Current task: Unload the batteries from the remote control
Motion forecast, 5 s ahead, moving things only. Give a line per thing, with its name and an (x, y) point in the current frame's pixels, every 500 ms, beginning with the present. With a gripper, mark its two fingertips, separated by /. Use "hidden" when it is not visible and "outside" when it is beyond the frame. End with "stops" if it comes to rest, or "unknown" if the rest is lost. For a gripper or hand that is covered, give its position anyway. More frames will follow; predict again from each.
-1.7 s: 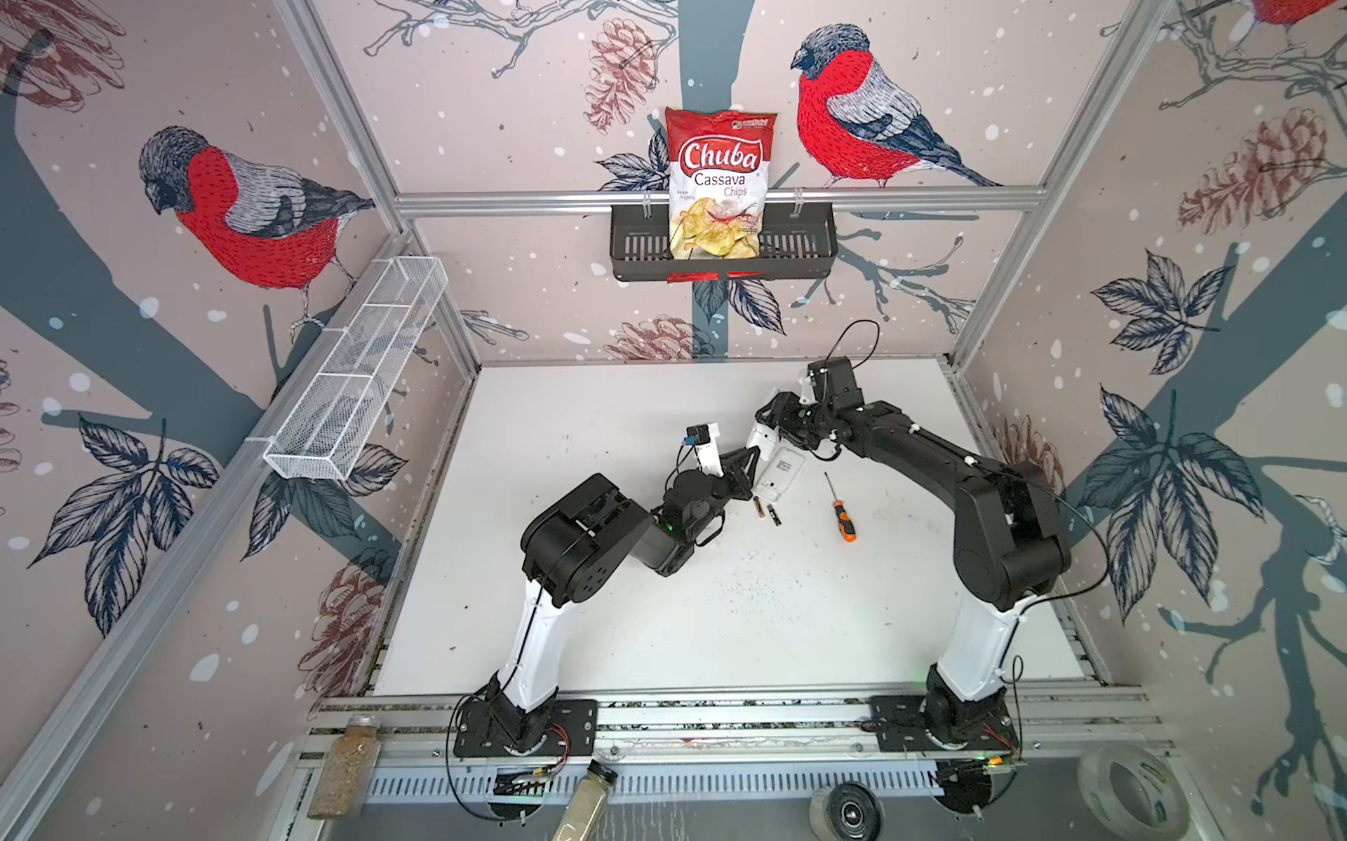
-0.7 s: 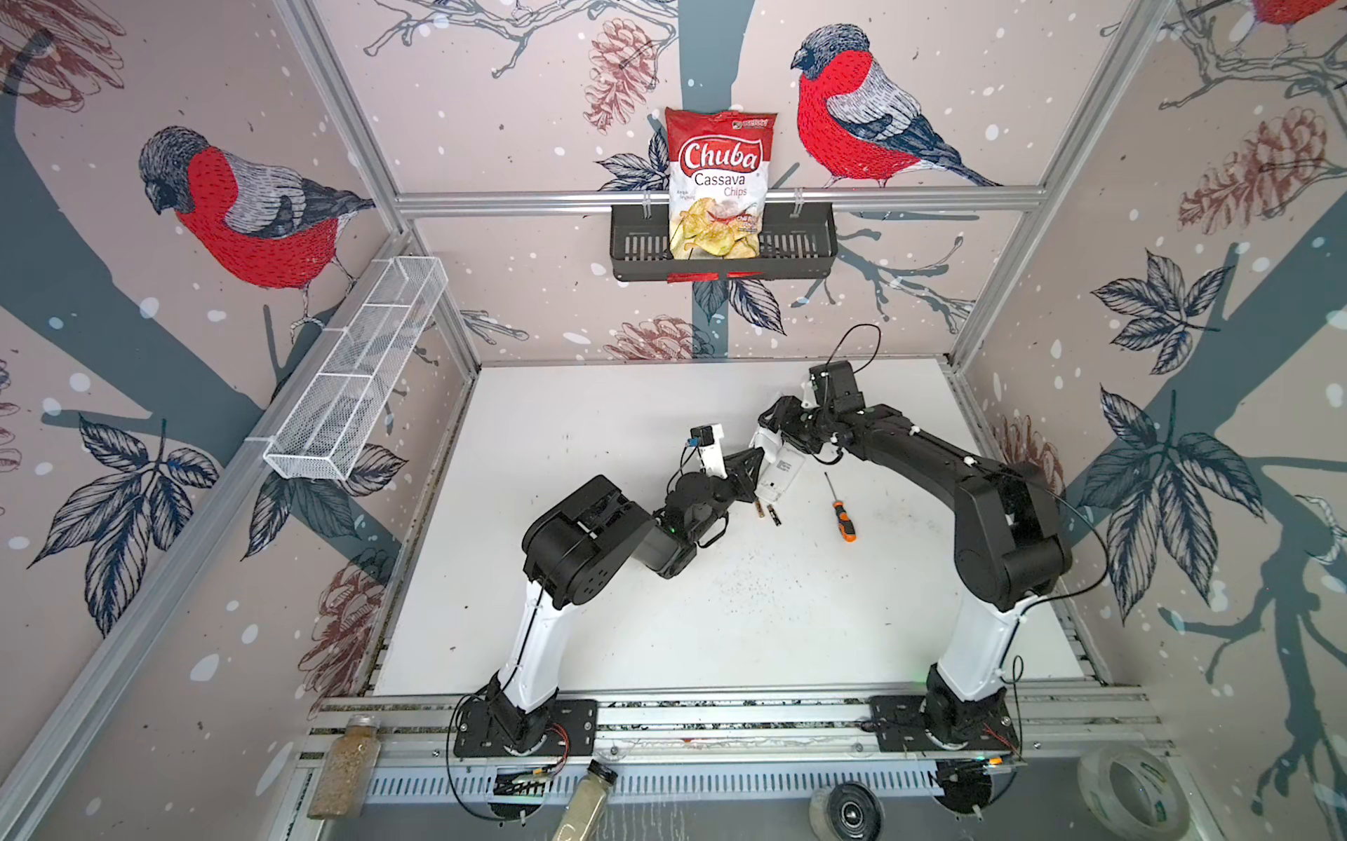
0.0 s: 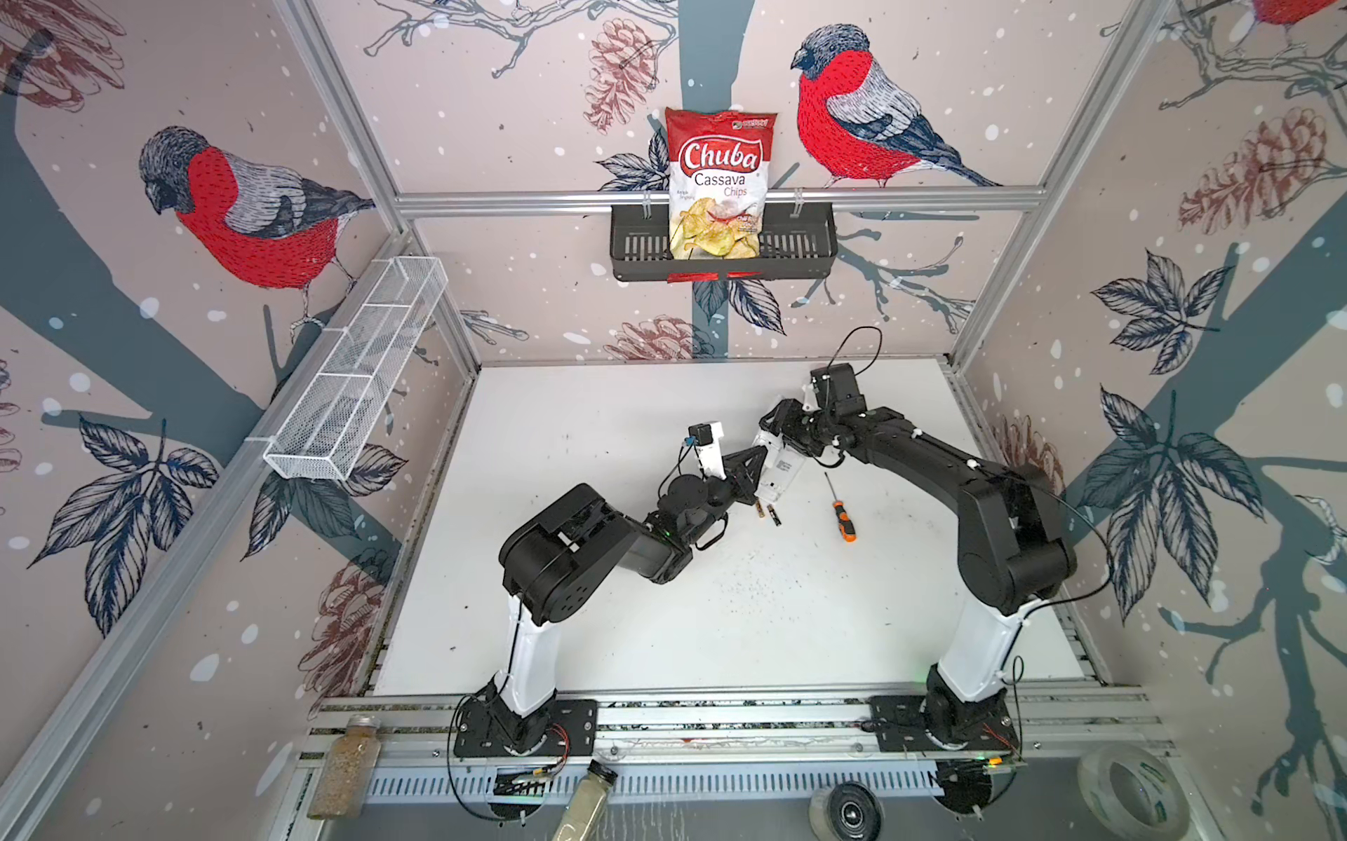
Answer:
white remote control: (764, 448) (764, 450) (762, 448) (762, 448) (762, 448) (764, 448) (762, 442) (744, 464) (730, 487) (726, 494) (723, 501)
white battery cover: (758, 458) (758, 463) (756, 463) (761, 471) (770, 486) (788, 506) (804, 521) stops
robot's left gripper: (762, 448)/(766, 449) (746, 462)/(765, 464) (753, 458)/(769, 459) (754, 457)/(768, 458) (762, 450)/(770, 451) (771, 447)/(778, 448) (718, 438)/(751, 442) (665, 458)/(709, 458) (639, 489)/(685, 487) (624, 499)/(670, 495) (624, 497)/(670, 492)
robot's right gripper: (761, 422)/(781, 435) (762, 421)/(782, 433) (759, 420)/(779, 432) (760, 421)/(780, 434) (760, 422)/(780, 435) (760, 422)/(780, 435) (758, 416)/(781, 426) (721, 453)/(747, 450) (712, 490)/(737, 482) (710, 512)/(734, 502) (707, 513)/(733, 503)

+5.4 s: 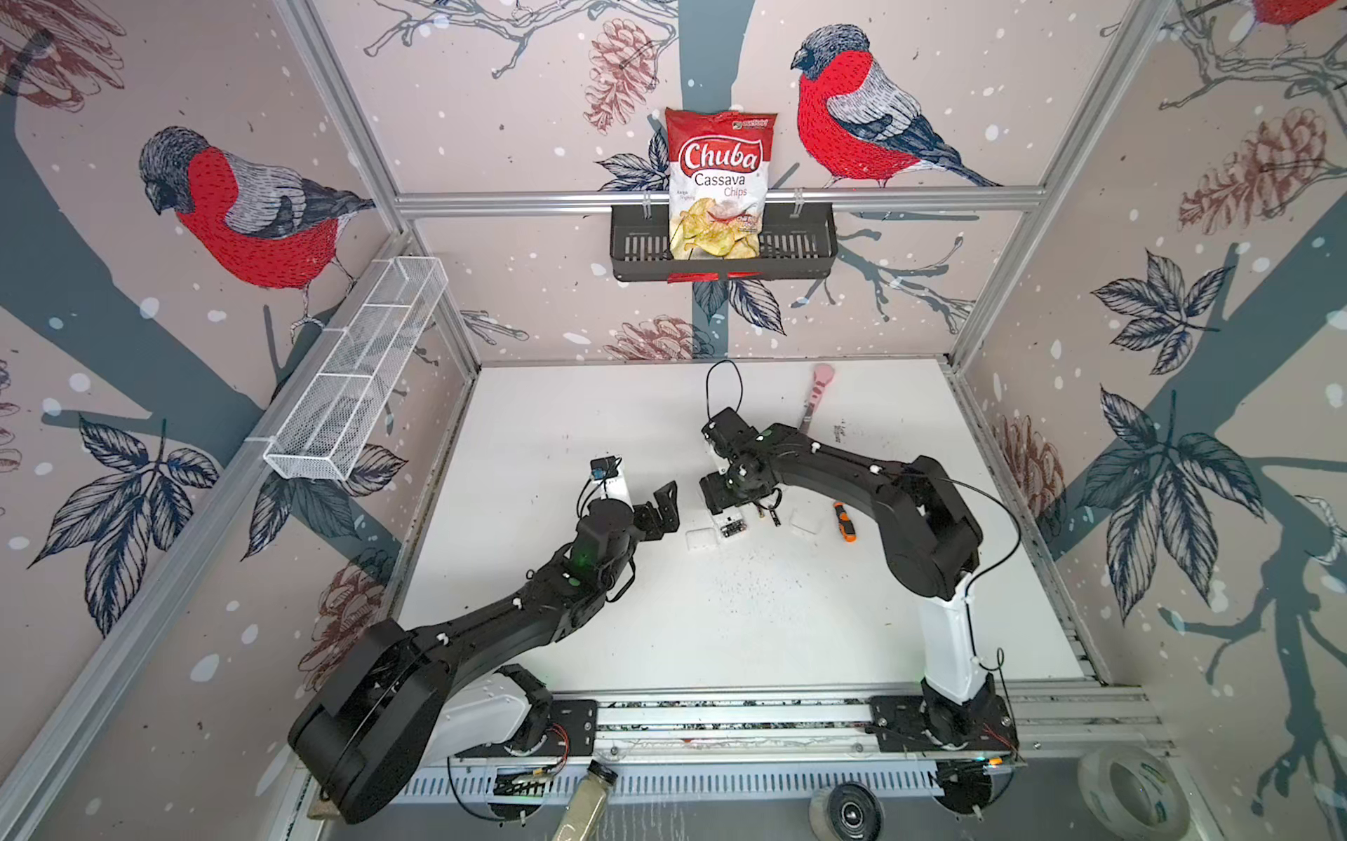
orange-handled screwdriver: (840, 509) (840, 509) (840, 509) (839, 509) (838, 508) (837, 506) (836, 507) (836, 509) (826, 496) (799, 487) (743, 486)
robot's left gripper: (628, 490)/(674, 484) (658, 463)/(703, 459) (689, 449)/(732, 447) (690, 455)/(733, 454) (689, 460)/(731, 460) (675, 463)/(708, 459) (689, 460)/(718, 459) (689, 464)/(721, 462) (686, 463)/(719, 461) (698, 464)/(723, 465) (707, 469)/(723, 469)
robot's right gripper: (708, 504)/(739, 493) (789, 473)/(820, 477) (841, 505)/(866, 514) (830, 512)/(851, 519) (834, 516)/(843, 518) (807, 496)/(809, 496) (819, 496)/(840, 497) (825, 524)/(848, 526) (823, 518)/(836, 519) (772, 491)/(784, 489) (733, 498)/(744, 493)

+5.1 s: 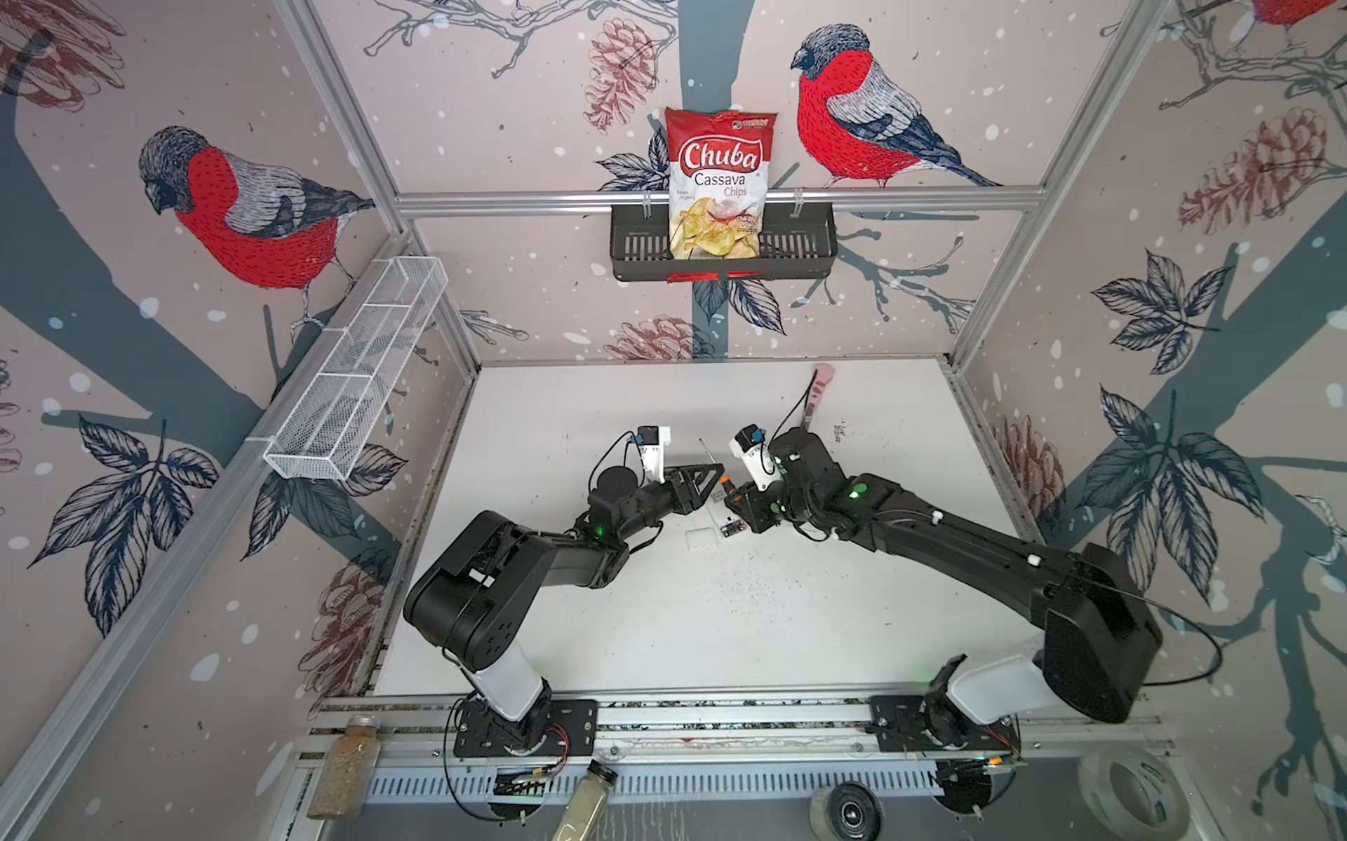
orange-handled screwdriver: (728, 486) (723, 489) (717, 484) (715, 469) (712, 448) (714, 435) (715, 432) (717, 430) (718, 429) (717, 428) (744, 422)
robot's left gripper: (709, 467)/(723, 468) (719, 461)/(722, 461) (722, 458)/(722, 458) (707, 433)/(708, 433) (700, 417)/(700, 416) (701, 401)/(702, 400) (705, 398)/(705, 397) (705, 396)/(705, 396) (705, 401)/(705, 401) (705, 405)/(705, 405) (690, 423)/(704, 420)
robot's right gripper: (726, 502)/(737, 496) (722, 507)/(732, 501) (724, 506)/(741, 495) (751, 484)/(773, 474) (732, 457)/(743, 453) (713, 440)/(713, 438) (709, 426)/(706, 426) (708, 423)/(706, 423) (710, 427)/(710, 427) (712, 427)/(712, 428) (748, 422)/(751, 424)

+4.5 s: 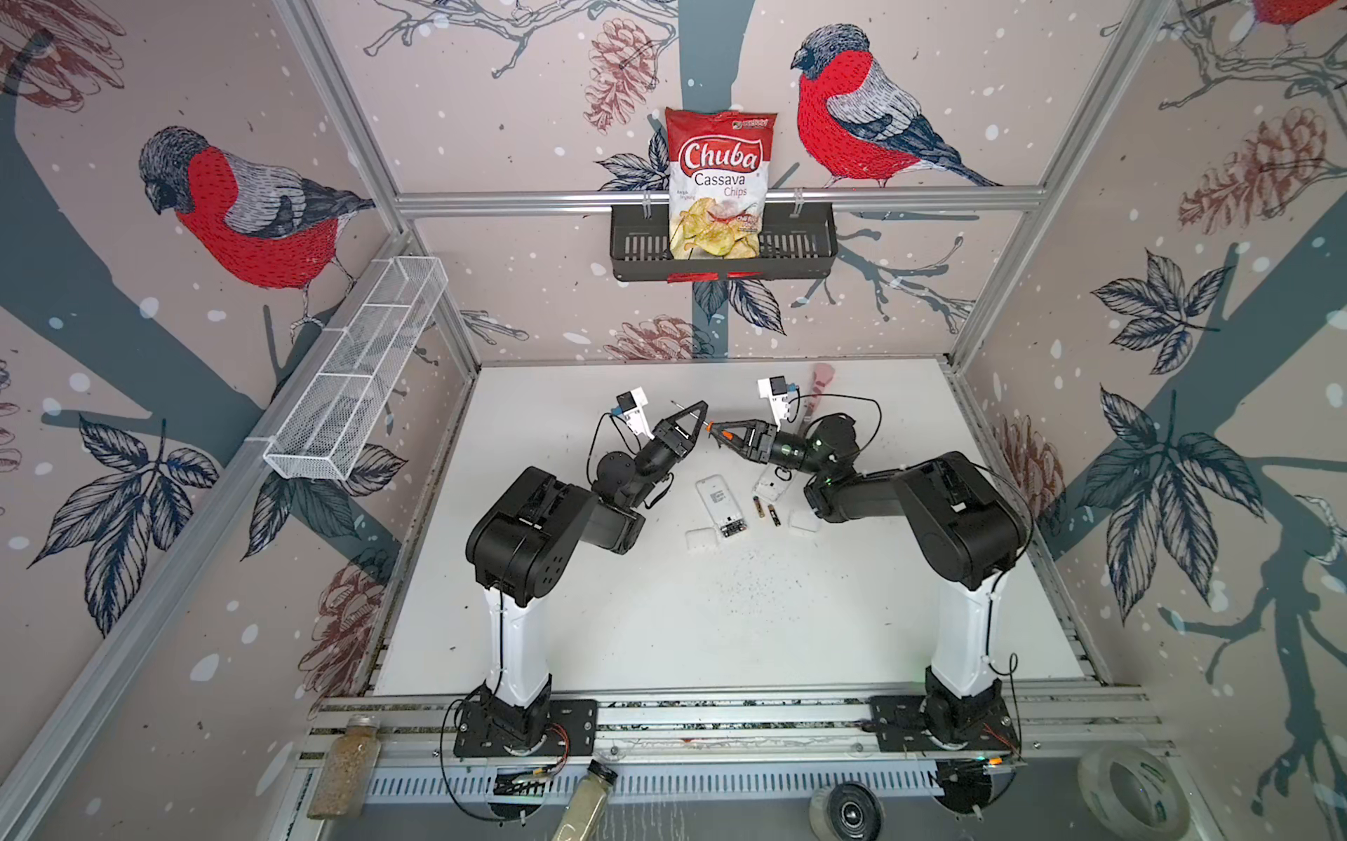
orange-handled screwdriver: (716, 429) (743, 418) (762, 476) (781, 534) (768, 540) stops
robot's left gripper: (705, 405)/(705, 405) (693, 423)/(706, 419) (679, 425)/(712, 422) (697, 469)/(726, 475) (708, 479)/(725, 483) (714, 490)/(728, 495) stops
robot's right gripper: (712, 427)/(712, 427) (744, 421)/(746, 423) (790, 483)/(797, 484) (778, 535)/(788, 535) (768, 545)/(778, 545) stops

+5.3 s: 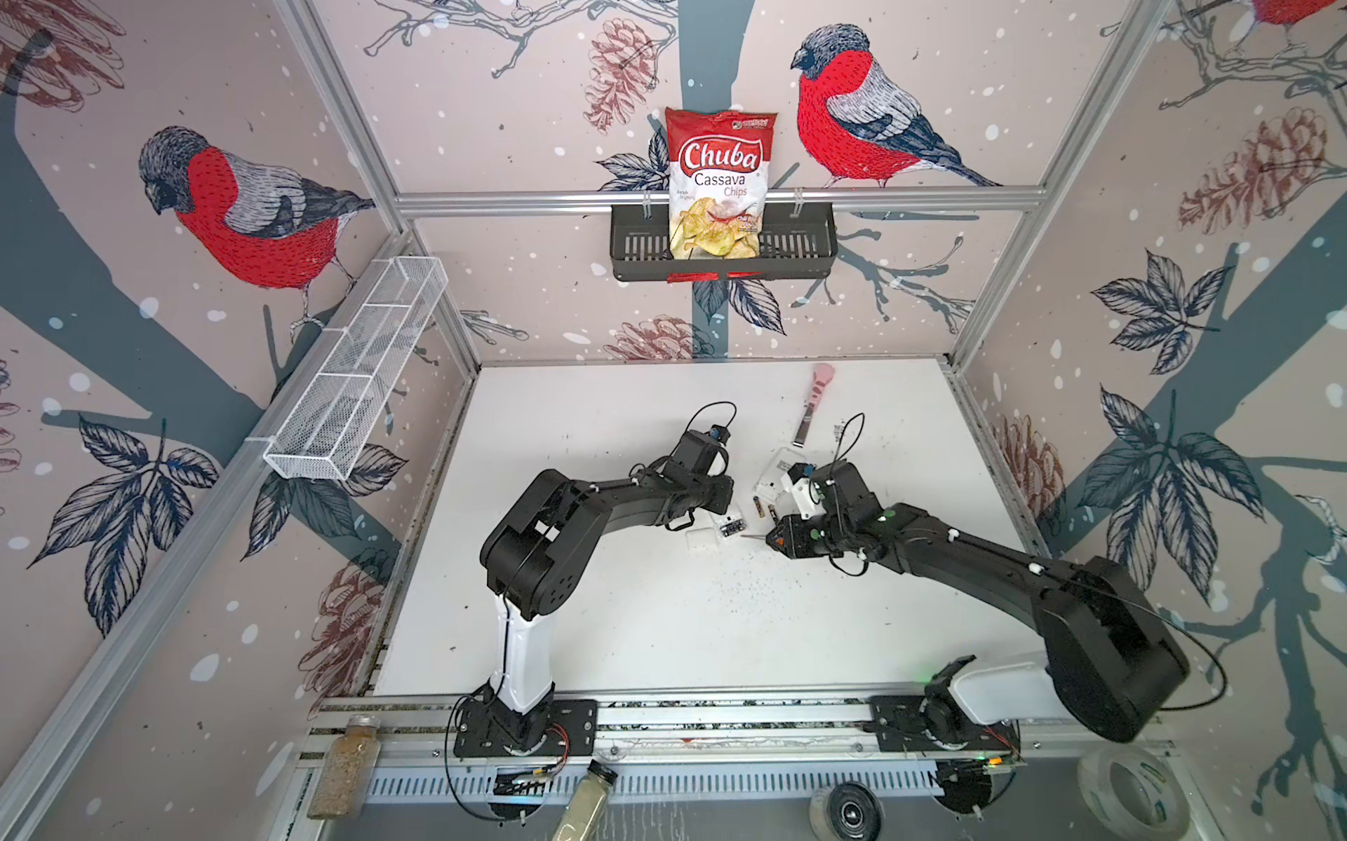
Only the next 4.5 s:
orange-handled screwdriver: (766, 538) (766, 535) (765, 535) (767, 535) (770, 527) (773, 516) (776, 505) (778, 510) (779, 519) (781, 528)
robot's left gripper: (722, 489)/(731, 492) (723, 489)/(732, 492) (724, 490)/(732, 493) (725, 491)/(732, 493) (701, 485)/(729, 492) (668, 479)/(705, 481) (676, 467)/(705, 472) (663, 474)/(697, 474) (677, 482)/(714, 487) (681, 478)/(717, 483)
robot's right gripper: (767, 540)/(777, 540) (767, 535)/(777, 535) (766, 537)/(776, 536) (767, 538)/(776, 538) (784, 510)/(793, 511) (781, 503)/(787, 503) (775, 502)/(779, 502) (790, 516)/(795, 522) (799, 528)/(804, 536) (786, 531)/(791, 539)

